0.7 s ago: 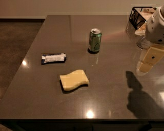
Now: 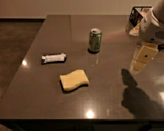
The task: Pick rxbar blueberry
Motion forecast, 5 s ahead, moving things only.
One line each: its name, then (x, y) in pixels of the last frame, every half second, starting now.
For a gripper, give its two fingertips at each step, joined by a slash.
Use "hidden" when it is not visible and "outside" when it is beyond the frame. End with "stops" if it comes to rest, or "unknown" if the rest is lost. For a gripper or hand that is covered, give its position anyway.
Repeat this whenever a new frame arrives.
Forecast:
blue and white snack bar: (54, 59) (54, 59) (54, 59) (54, 59) (54, 59) (54, 59) (54, 59) (54, 59) (54, 58) (54, 57) (55, 53)
robot gripper: (133, 73)/(130, 33) (116, 72)/(115, 37) (99, 71)/(100, 40) (81, 70)/(84, 43) (70, 68)/(74, 45) (63, 67)/(68, 48) (60, 68)/(65, 49) (57, 68)/(62, 50) (56, 65)/(60, 53) (57, 61)/(59, 53) (57, 57)/(59, 50)

